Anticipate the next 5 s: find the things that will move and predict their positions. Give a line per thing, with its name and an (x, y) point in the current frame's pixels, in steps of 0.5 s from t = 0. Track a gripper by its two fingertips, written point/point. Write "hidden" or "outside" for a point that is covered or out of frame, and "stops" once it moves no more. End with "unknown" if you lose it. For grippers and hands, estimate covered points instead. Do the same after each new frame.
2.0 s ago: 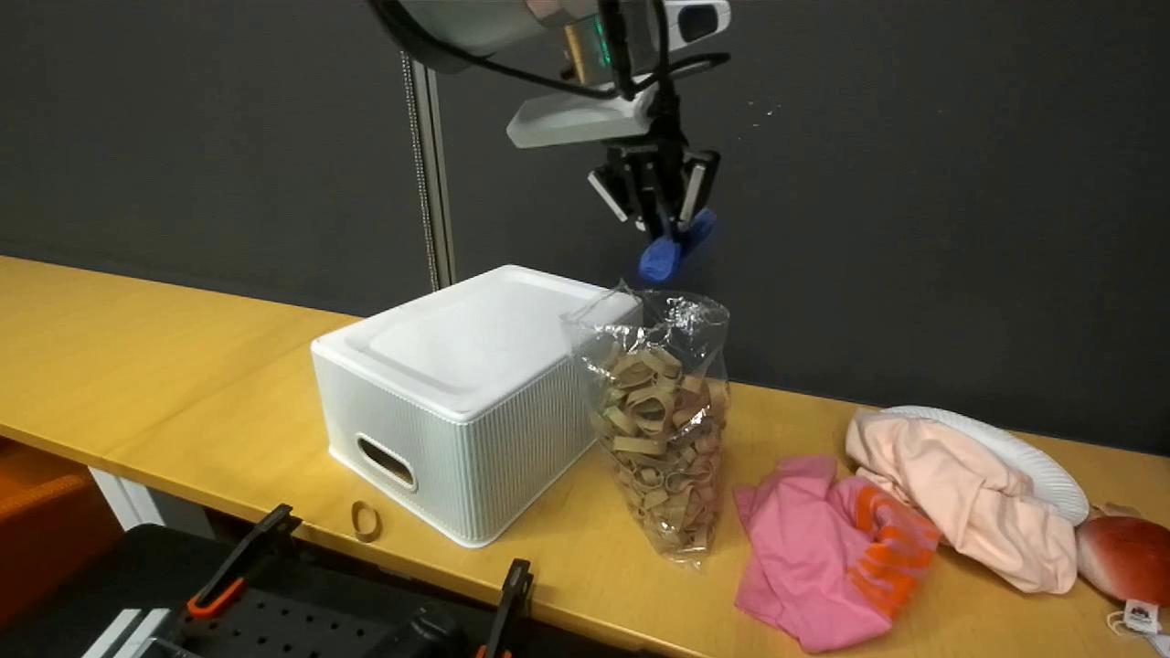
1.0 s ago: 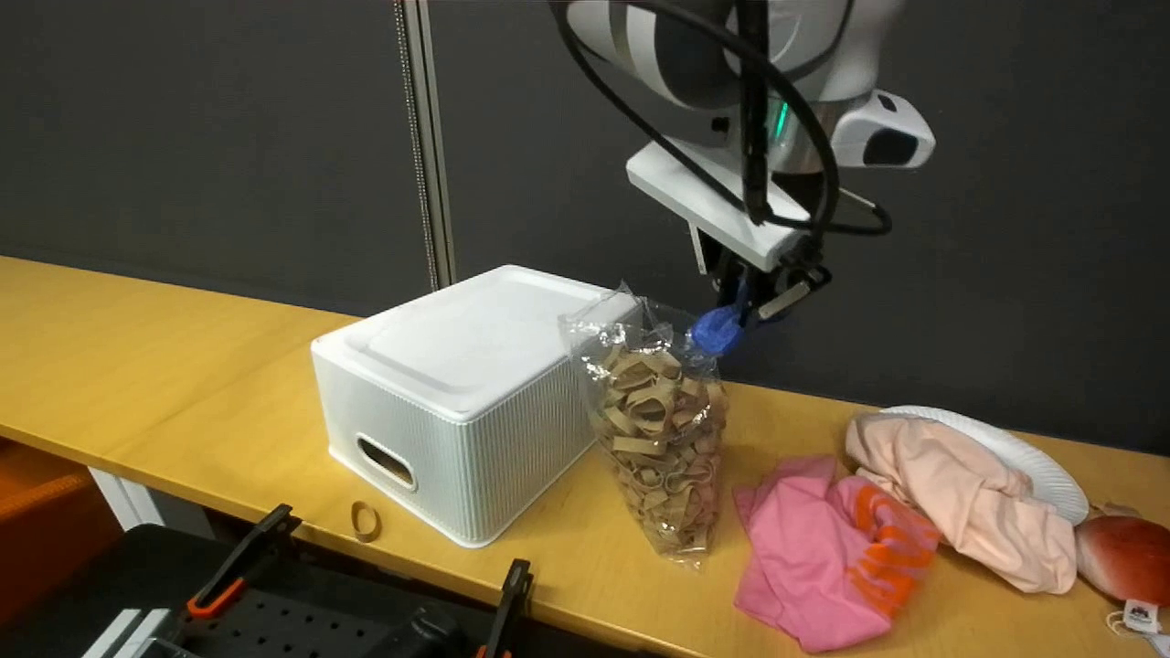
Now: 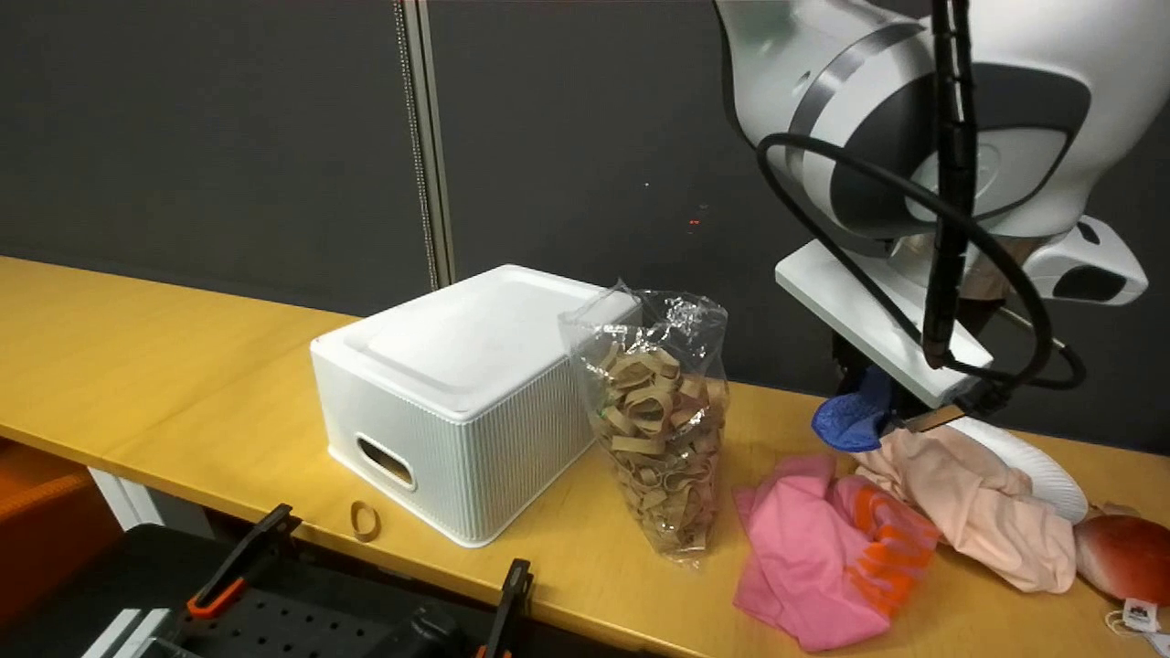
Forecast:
blue plastic scoop: (857, 413) (850, 447) (843, 477) stops
gripper: (881, 431)/(847, 402) (899, 441)/(829, 378) (830, 317)/(760, 273) (675, 210)/(615, 184) (556, 234)/(502, 211) (490, 285)/(438, 263) (469, 309)/(440, 298) (438, 334)/(437, 334) (436, 336)/(435, 336) (438, 338)/(437, 338) (462, 345)/(462, 345)

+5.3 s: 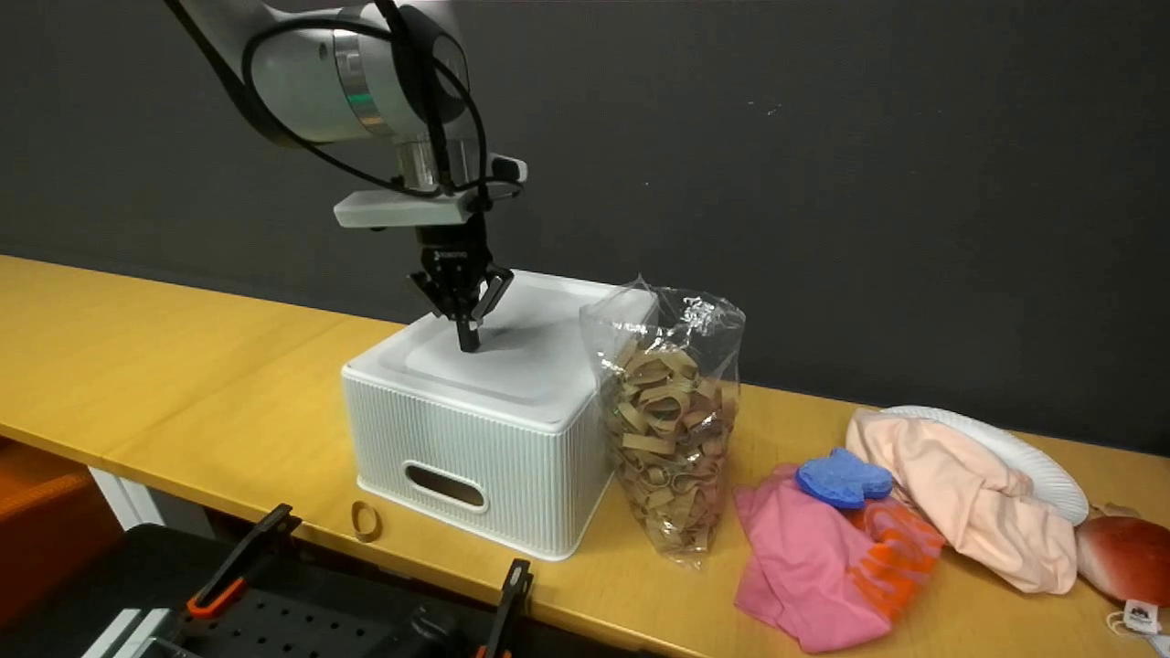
white ribbed storage box: (499, 408) (501, 408) (501, 409) (496, 411) (477, 413) (461, 410) (452, 408) (450, 404) (442, 396) (426, 393) (413, 391)
gripper: (473, 348)/(472, 348) (490, 345)/(489, 345) (532, 325)/(532, 325) (543, 335)/(542, 335) (516, 338)/(515, 338) (490, 335)/(489, 335) (492, 320)/(491, 319) (499, 303)/(498, 303) (482, 296)/(482, 296) (455, 294)/(455, 294) (438, 293)/(438, 293)

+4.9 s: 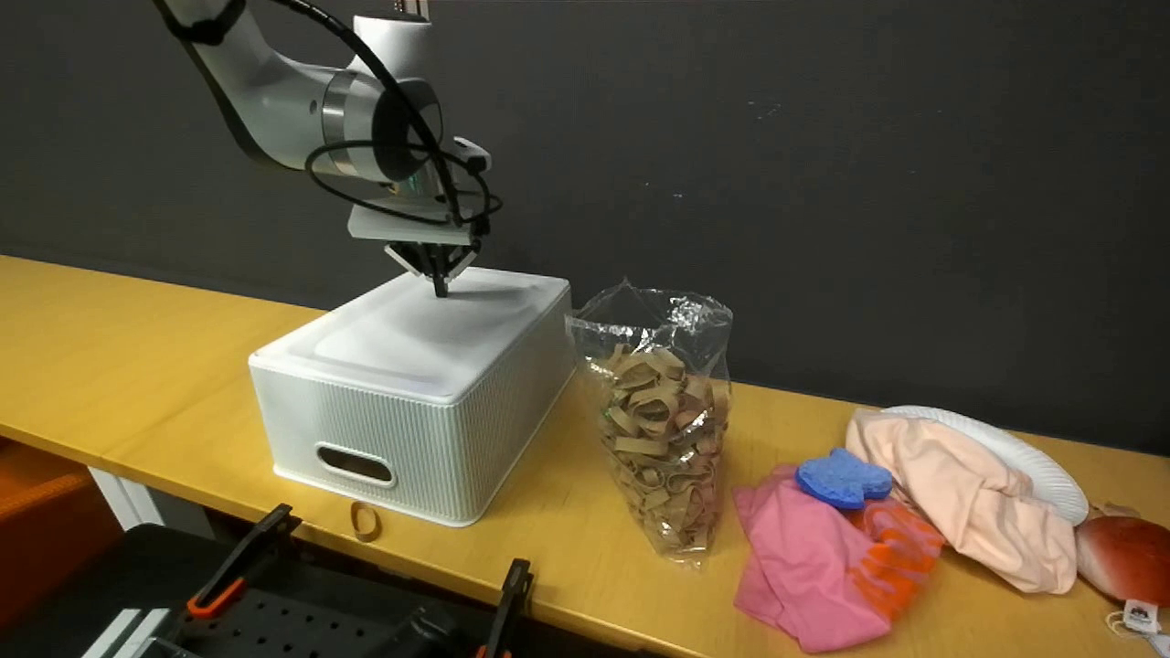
gripper: (443, 293)/(442, 293) (428, 293)/(428, 293) (425, 293)/(424, 293) (438, 266)/(435, 266) (530, 219)/(494, 222) (582, 236)/(513, 239) (616, 284)/(540, 280) (624, 304)/(548, 294) (593, 346)/(517, 332) (616, 375)/(543, 361) (596, 381)/(569, 375)

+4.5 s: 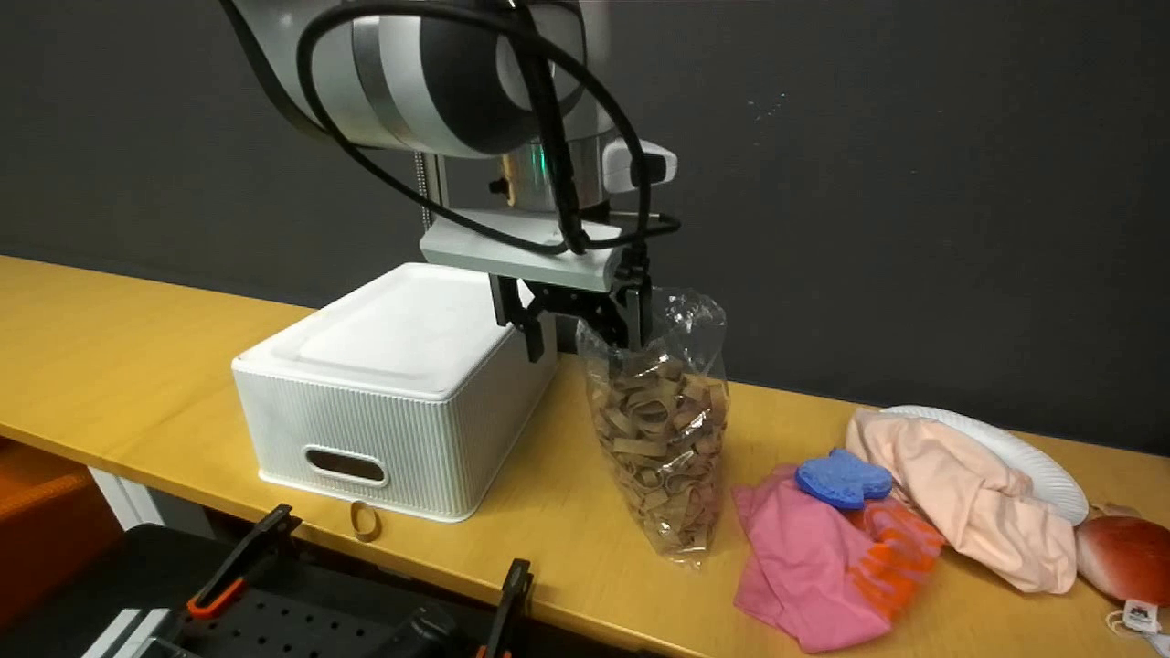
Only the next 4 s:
clear bag of rubber bands: (658, 420) (656, 421) (654, 422) (654, 418) (623, 402) (593, 393) (557, 379) stops
gripper: (616, 374)/(540, 359) (597, 381)/(567, 375) (586, 377)/(585, 377) (586, 349)/(585, 349) (561, 321)/(560, 321) (534, 316)/(534, 316) (500, 301)/(499, 300) (494, 304)/(481, 303) (514, 284)/(463, 281)

